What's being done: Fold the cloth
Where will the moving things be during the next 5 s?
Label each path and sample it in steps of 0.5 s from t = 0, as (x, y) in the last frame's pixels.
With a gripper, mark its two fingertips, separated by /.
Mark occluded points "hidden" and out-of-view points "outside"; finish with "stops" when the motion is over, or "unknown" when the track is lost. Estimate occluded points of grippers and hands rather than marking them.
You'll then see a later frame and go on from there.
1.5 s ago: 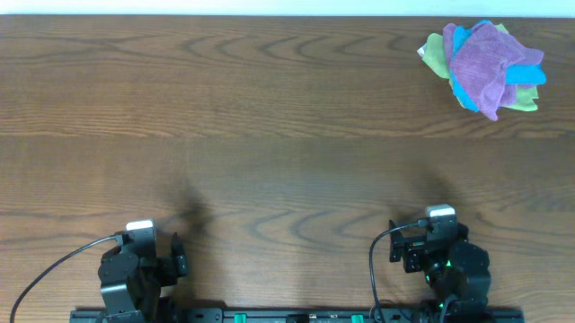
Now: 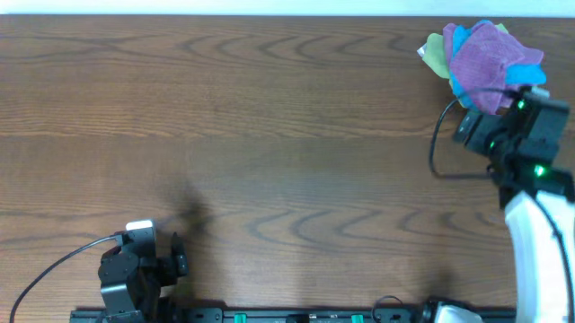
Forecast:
purple cloth: (490, 68) (490, 68) (490, 68) (490, 68) (490, 68) (488, 70) (466, 78) (445, 86) (368, 116) (327, 132) (305, 143)
robot's right gripper: (467, 113)/(514, 132) (493, 78)/(535, 99) (498, 57)/(538, 79) (485, 51)/(517, 73) (484, 58)/(502, 72) (490, 67)/(490, 67) (473, 58)/(473, 58) (415, 71)/(415, 71) (327, 109)/(327, 109) (246, 161)/(246, 161) (237, 164)/(264, 147)

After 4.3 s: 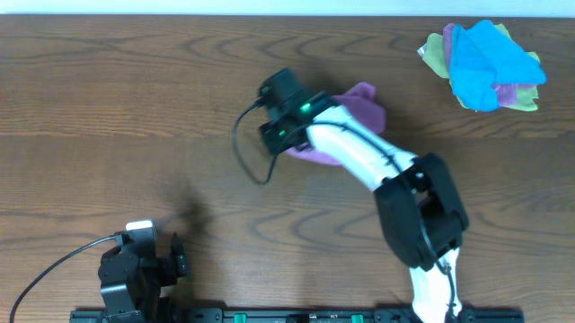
purple cloth: (340, 126) (307, 141) (302, 146) (298, 150) (298, 150) (298, 150) (298, 150) (297, 148) (291, 144) (279, 136) (266, 126)
robot's right gripper: (270, 142)/(270, 142) (230, 174)/(254, 157) (252, 127)/(283, 116) (261, 135)/(292, 135) (266, 137)/(290, 146) (270, 145)/(292, 156) (275, 147)/(280, 150) (271, 140)/(271, 140) (253, 128)/(253, 128) (218, 117)/(218, 117) (195, 126)/(195, 126)

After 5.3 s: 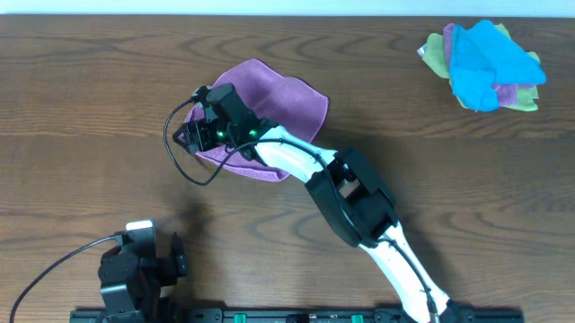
purple cloth: (258, 120) (257, 120) (257, 120) (257, 120) (257, 120) (257, 120) (257, 124) (267, 139) (279, 148) (290, 153) (290, 153)
robot's right gripper: (174, 137)/(199, 130) (194, 112)/(228, 108) (238, 149)/(277, 145) (264, 167)/(294, 150) (269, 188)/(292, 171) (257, 191)/(274, 176) (275, 191)/(275, 191) (300, 208)/(300, 208) (320, 210)/(320, 210) (345, 204)/(346, 203) (326, 201)/(348, 184)

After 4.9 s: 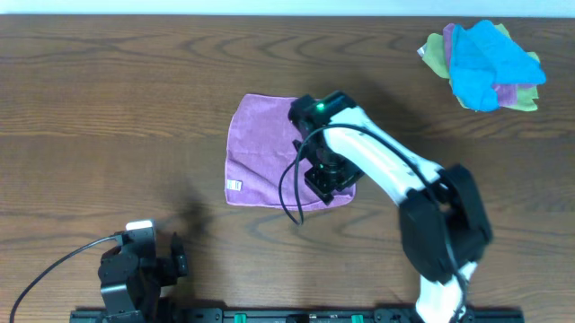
robot's left gripper: (128, 243)/(175, 236) (128, 243)/(175, 236) (132, 236)/(178, 230) (154, 233)/(195, 225) (180, 225)/(214, 207) (191, 219)/(218, 191) (206, 204)/(231, 176) (213, 205)/(239, 178) (220, 203)/(244, 174) (229, 197)/(253, 169) (231, 195)/(250, 173)
robot's right gripper: (327, 204)/(347, 188) (312, 170)/(333, 154) (348, 167)/(369, 153) (397, 185)/(418, 176) (395, 207)/(416, 204) (376, 205)/(394, 210) (364, 188)/(377, 199) (352, 191)/(364, 204) (348, 190)/(361, 203) (343, 190)/(356, 203) (341, 188)/(352, 200)

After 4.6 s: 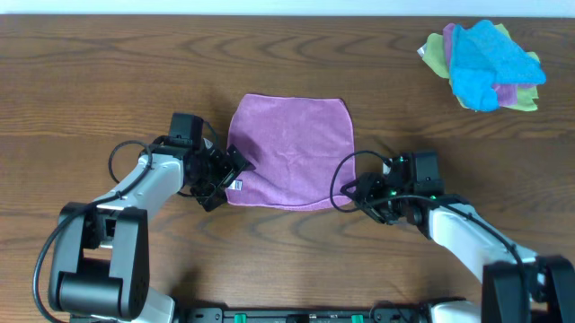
purple cloth: (290, 153) (290, 153) (291, 152) (290, 155) (288, 164) (291, 182) (293, 176) (294, 167) (292, 159) (293, 153) (293, 151)
robot's left gripper: (229, 197)/(254, 168) (232, 195)/(250, 175) (239, 198)/(244, 191) (241, 200)/(242, 199) (241, 221)/(241, 220) (239, 241)/(239, 240) (234, 234)/(235, 233) (234, 205)/(235, 205) (230, 173)/(231, 173) (229, 150)/(229, 149) (234, 134)/(234, 134)
robot's right gripper: (342, 190)/(355, 202) (342, 188)/(352, 200) (341, 190)/(350, 200) (342, 196)/(342, 196) (341, 206)/(341, 206) (348, 219)/(348, 219) (350, 209)/(350, 209) (354, 183)/(354, 183) (352, 163)/(352, 163) (346, 130)/(346, 130) (347, 130)/(347, 130)

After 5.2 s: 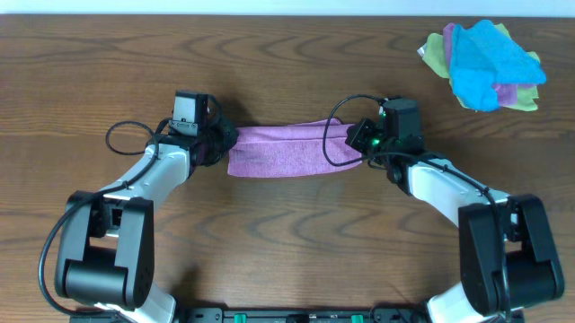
purple cloth: (293, 150) (293, 150) (293, 150) (293, 150) (293, 150) (293, 150) (291, 149) (290, 149) (289, 149) (281, 151) (275, 153)
robot's left gripper: (234, 135)/(235, 135) (223, 146)/(241, 127) (215, 140)/(236, 126) (252, 132)/(253, 132) (251, 145)/(252, 145) (246, 144)/(247, 144) (246, 144)/(246, 144) (245, 147)/(245, 147) stops
robot's right gripper: (349, 130)/(349, 130) (346, 123)/(356, 129) (359, 121)/(370, 129) (369, 148)/(382, 158) (360, 150)/(378, 163) (346, 155)/(363, 167) (338, 151)/(353, 162) (337, 153)/(337, 153) (336, 145)/(336, 145) (308, 153)/(308, 153) (295, 148)/(295, 148)

